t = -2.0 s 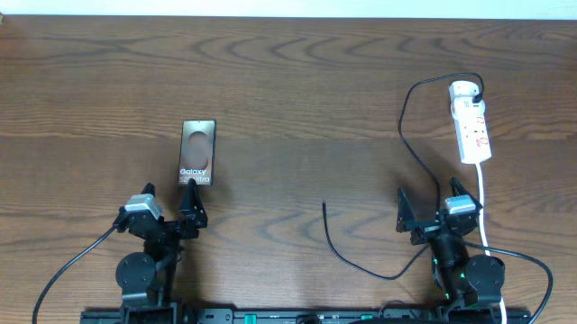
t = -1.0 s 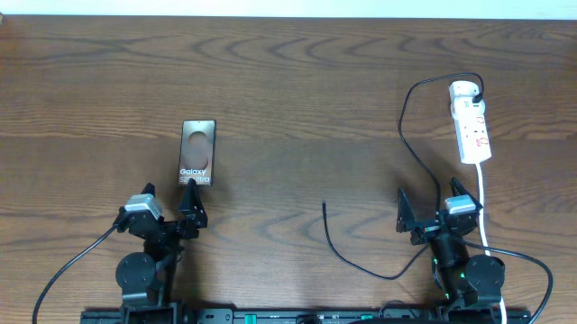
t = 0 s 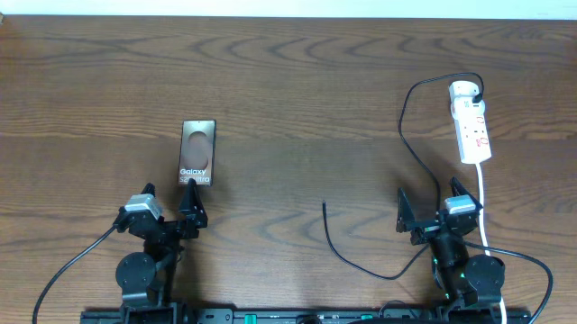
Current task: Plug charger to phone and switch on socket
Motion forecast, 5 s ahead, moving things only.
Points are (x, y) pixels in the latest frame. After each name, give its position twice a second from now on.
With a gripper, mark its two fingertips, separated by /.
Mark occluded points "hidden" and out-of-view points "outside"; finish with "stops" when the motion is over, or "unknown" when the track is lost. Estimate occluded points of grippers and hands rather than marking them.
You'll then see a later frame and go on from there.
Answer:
robot's left gripper: (155, 185)/(193, 181) (155, 185)/(193, 181) (156, 184)/(193, 181) (146, 133)/(187, 127) (171, 76)/(208, 70) (168, 101)/(209, 98) (174, 125)/(211, 123) (173, 130)/(211, 129) (176, 150)/(212, 150) (180, 166)/(215, 165) (182, 158)/(218, 158)

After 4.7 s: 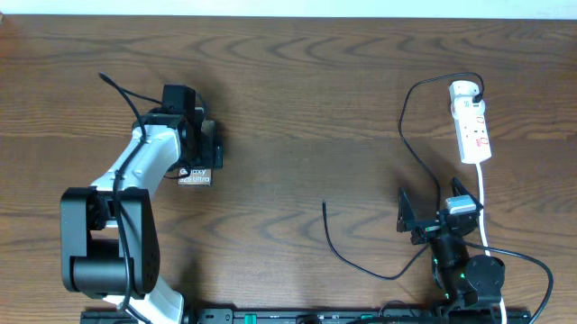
Galaxy smartphone: (197, 153) (197, 153) (198, 153) (198, 153) (198, 153) (198, 153) (199, 150) (205, 133) (226, 109) (239, 96) (242, 93)
robot's left gripper: (180, 160)/(215, 159) (182, 155)/(218, 155) (182, 154)/(218, 154) (184, 154)/(216, 154) (186, 154)/(215, 154) (186, 154)/(215, 154) (186, 154)/(215, 154) (190, 132)/(220, 131) (218, 111)/(236, 92) (240, 113)/(236, 77) (246, 113)/(235, 77)

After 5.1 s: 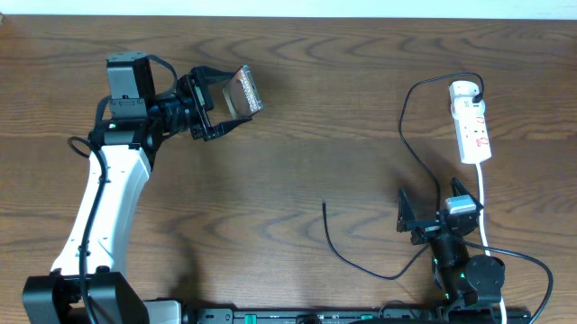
Galaxy smartphone: (243, 93) (229, 95) (220, 119) (213, 137) (213, 136) (217, 140) (219, 146) (219, 150) (221, 151) (222, 151) (226, 153)
robot's left gripper: (246, 113)/(235, 76) (222, 107)/(231, 79) (207, 133)/(234, 116) (199, 139)/(227, 123) (199, 136)/(227, 120) (205, 142)/(228, 120) (217, 159)/(229, 129) (221, 166)/(223, 133) (224, 166)/(222, 133) (228, 167)/(224, 134) (232, 167)/(229, 134)
robot's right gripper: (401, 189)/(450, 180) (401, 189)/(450, 180) (401, 189)/(450, 180) (403, 188)/(452, 180) (417, 166)/(472, 156) (356, 87)/(389, 73) (274, 120)/(288, 116) (265, 125)/(278, 122) (243, 145)/(257, 140) (230, 157)/(246, 149) (229, 154)/(242, 148)

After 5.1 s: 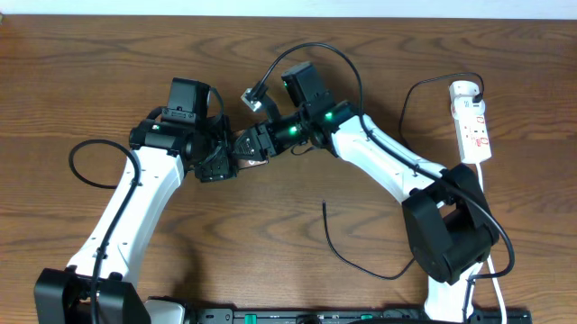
Galaxy smartphone: (226, 153) (226, 154) (228, 157) (230, 161) (236, 169) (236, 168) (244, 162) (250, 121) (255, 80) (248, 53) (233, 48)
robot's left gripper: (233, 167)/(229, 134) (233, 168)/(230, 135) (235, 171)/(229, 139) (235, 172)/(230, 139) (228, 152)/(228, 150) (233, 163)/(230, 141) (233, 168)/(233, 129) (235, 147)/(242, 108) (236, 96)/(243, 60) (231, 66)/(237, 32) (229, 58)/(234, 24)
robot's right gripper: (229, 155)/(240, 150) (228, 157)/(237, 153) (229, 153)/(236, 149) (231, 151)/(236, 150) (236, 154)/(236, 153) (236, 153)/(236, 153) (244, 144)/(245, 144) (276, 97)/(276, 97) (276, 67)/(276, 67) (271, 45)/(271, 45) (244, 46)/(244, 47)

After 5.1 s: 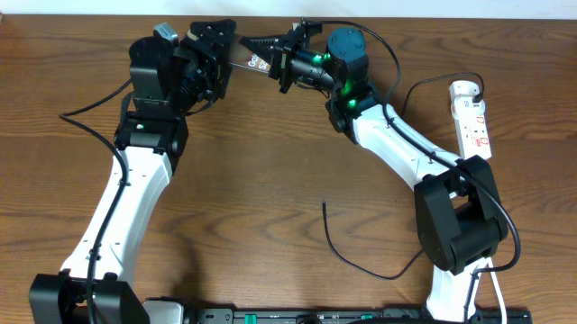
Galaxy smartphone: (230, 49) (225, 50) (221, 51) (217, 51) (217, 51) (217, 51) (217, 51) (194, 53) (137, 58) (145, 72) (208, 91)
robot's left gripper: (227, 58)/(232, 23) (220, 51)/(222, 21) (216, 45)/(217, 26) (214, 43)/(215, 27) (215, 37)/(215, 36) (215, 37)/(215, 36) (214, 38)/(214, 36) (205, 37)/(205, 35) (133, 42)/(132, 41) (154, 54)/(154, 53) (220, 76)/(220, 75)
robot's right gripper: (243, 44)/(243, 45) (237, 47)/(237, 47) (233, 48)/(233, 49) (230, 49)/(230, 50) (230, 48)/(230, 48) (230, 48)/(230, 48) (222, 51)/(223, 63) (221, 36)/(223, 77) (246, 29)/(250, 63) (292, 54)/(319, 79) (329, 107)/(376, 111)

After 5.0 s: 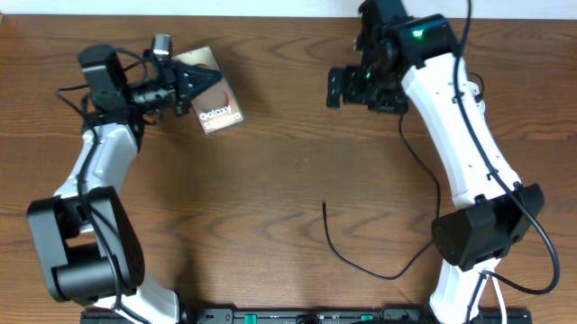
robot's right gripper: (329, 107)/(376, 111) (308, 165)/(351, 160) (305, 178)/(347, 173) (301, 206)/(343, 200) (316, 220)/(341, 220) (317, 212)/(337, 212) (320, 214)/(337, 214) (323, 216)/(331, 216) (327, 216)/(327, 216) (327, 216)/(327, 216) (329, 173)/(329, 173)

